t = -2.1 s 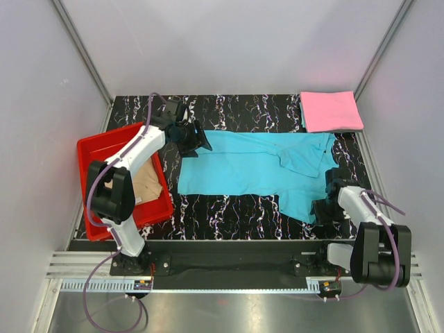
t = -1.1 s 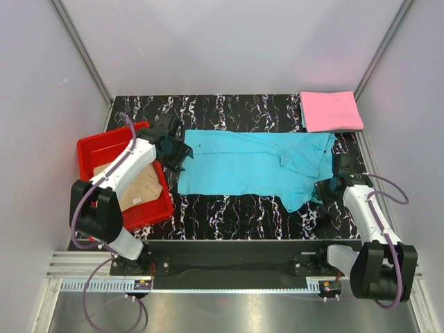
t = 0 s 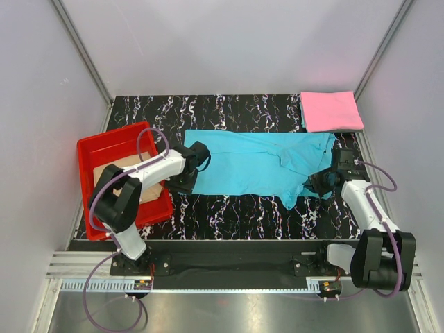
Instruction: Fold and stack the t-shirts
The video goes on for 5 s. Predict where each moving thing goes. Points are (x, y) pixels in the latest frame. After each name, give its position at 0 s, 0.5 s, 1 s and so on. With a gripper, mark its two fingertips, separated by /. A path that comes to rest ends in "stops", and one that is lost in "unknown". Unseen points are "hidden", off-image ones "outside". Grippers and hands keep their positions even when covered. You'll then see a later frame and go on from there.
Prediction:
turquoise t-shirt: (259, 164) (259, 164) (259, 164) (259, 162) (259, 158) (261, 156) stops
robot's left gripper: (187, 193)/(190, 184) (189, 196)/(192, 187) (190, 195)/(191, 192) (192, 183)/(192, 183) (191, 171)/(191, 171) (194, 160)/(194, 160) (196, 156)/(196, 156) stops
robot's right gripper: (305, 185)/(305, 185) (317, 183)/(317, 183) (318, 185)/(318, 185) (324, 185)/(324, 185) (323, 166)/(323, 166) (321, 151)/(321, 151) (324, 150)/(324, 150) stops

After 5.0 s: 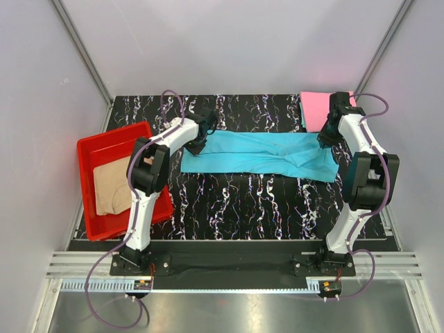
robot's left gripper: (194, 154)/(194, 154) (189, 154)/(195, 147) (186, 156)/(192, 149) (183, 168)/(190, 161) stops
robot's right gripper: (323, 147)/(323, 147) (321, 146)/(321, 146) (322, 147)/(322, 147) (323, 148)/(323, 148) (321, 141)/(323, 142) (312, 143)/(318, 148) (299, 159)/(303, 166) (297, 155)/(301, 162) (298, 160)/(298, 161) (296, 143)/(296, 143) (286, 140)/(291, 144)

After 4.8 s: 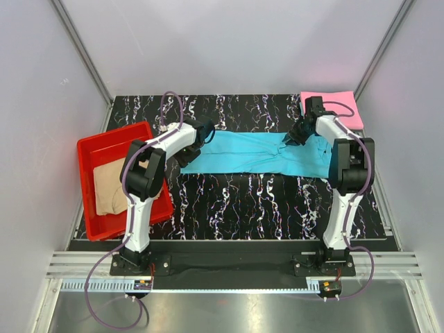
turquoise t-shirt: (260, 153) (260, 153) (260, 153) (260, 153) (261, 154) (263, 157) (268, 163) stops
robot's left gripper: (181, 166)/(187, 161) (180, 167)/(187, 162) (186, 159)/(193, 154) (187, 167)/(194, 162) (185, 167)/(192, 162) (182, 170)/(189, 165) (183, 175)/(190, 171) (203, 156)/(213, 151) (259, 151)/(271, 149) (271, 150)/(281, 150) (279, 153)/(288, 153)
robot's right gripper: (284, 141)/(287, 143) (308, 149)/(313, 154) (332, 171)/(337, 179) (335, 172)/(339, 180) (337, 177)/(337, 177) (342, 180)/(342, 180) (347, 191)/(347, 191) (344, 166)/(348, 171) (326, 145)/(328, 146) (321, 150)/(325, 152) (323, 150)/(323, 150)

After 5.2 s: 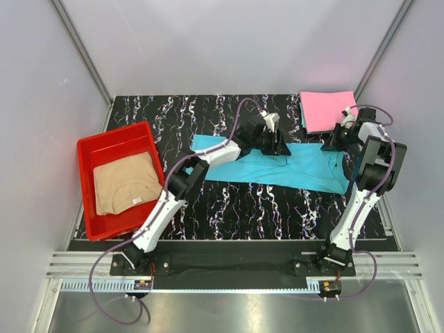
robot's left gripper: (281, 153)/(290, 154) (286, 153)/(293, 153) (288, 153)/(288, 153) (284, 153)/(284, 153) (284, 149)/(284, 149) (276, 152)/(285, 151) (257, 145)/(269, 144) (224, 174)/(237, 173) (212, 172)/(225, 170) (210, 175)/(224, 172) (199, 170)/(212, 166)
robot's right gripper: (322, 149)/(322, 149) (321, 148)/(321, 148) (320, 147)/(320, 147) (320, 145)/(320, 145) (321, 144)/(321, 144) (321, 139)/(325, 141) (327, 164)/(328, 165) (337, 192)/(337, 192) (347, 195)/(347, 195) (351, 186)/(352, 187) (327, 170)/(328, 171)

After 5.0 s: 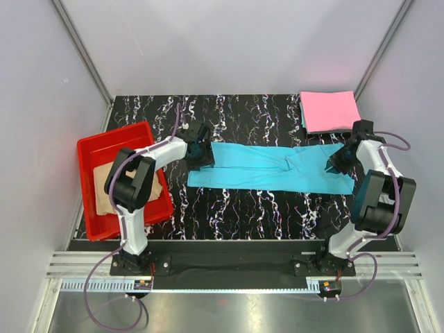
turquoise t-shirt: (271, 168) (271, 168) (271, 168) (271, 168) (271, 168) (271, 168) (271, 168) (271, 168) (275, 176) (275, 176) (272, 179)
robot's left gripper: (199, 170)/(212, 166) (188, 168)/(201, 165) (188, 165)/(200, 163) (187, 171)/(202, 168) (195, 170)/(208, 167) (194, 162)/(207, 159) (196, 165)/(207, 163) (197, 174)/(207, 172) (196, 192)/(208, 190) (217, 176)/(232, 175) (208, 196)/(224, 195)
robot's right gripper: (327, 170)/(328, 171) (327, 177)/(328, 178) (328, 177)/(329, 178) (329, 175)/(330, 176) (329, 174)/(330, 175) (329, 174)/(330, 175) (329, 174)/(330, 175) (336, 180)/(337, 181) (346, 182)/(347, 183) (336, 164)/(339, 169) (328, 173)/(331, 177)

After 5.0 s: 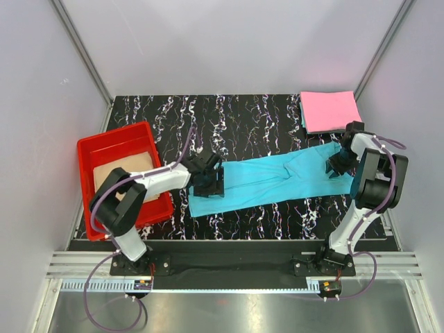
turquoise t-shirt: (272, 180) (270, 184) (268, 183) (266, 182) (266, 183) (261, 184) (252, 181) (241, 176) (233, 172) stops
robot's left gripper: (208, 197)/(223, 196) (202, 218)/(218, 216) (211, 193)/(227, 195) (219, 192)/(229, 199) (213, 196)/(224, 202) (207, 200)/(220, 203) (204, 203)/(217, 206) (200, 208)/(214, 210) (204, 213)/(219, 213) (218, 208)/(233, 210) (223, 221)/(236, 223)
robot's right gripper: (328, 173)/(331, 177) (324, 167)/(328, 171) (320, 159)/(325, 163) (325, 140)/(331, 146) (318, 154)/(324, 161) (305, 164)/(310, 170) (296, 158)/(301, 163) (275, 141)/(280, 146) (256, 125)/(262, 128) (277, 114)/(279, 115) (274, 122)/(274, 122)

